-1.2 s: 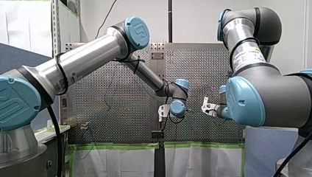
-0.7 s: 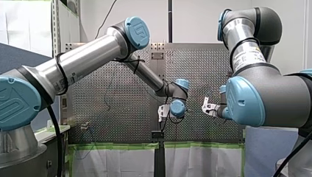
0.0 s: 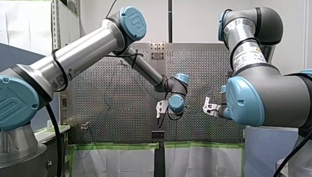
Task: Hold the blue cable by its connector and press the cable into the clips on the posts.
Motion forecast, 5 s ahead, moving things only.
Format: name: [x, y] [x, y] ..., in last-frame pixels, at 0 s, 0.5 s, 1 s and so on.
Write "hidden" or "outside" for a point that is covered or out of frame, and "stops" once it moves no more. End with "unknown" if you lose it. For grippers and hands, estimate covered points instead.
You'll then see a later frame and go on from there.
robot's left gripper: [180, 111] [175, 100] [171, 92] [166, 87] [159, 83] [151, 78] [143, 75] [136, 79] stops
robot's right gripper: [212, 111] [212, 111] [212, 111] [212, 111] [213, 111] [213, 112] [217, 107] [216, 96] stops

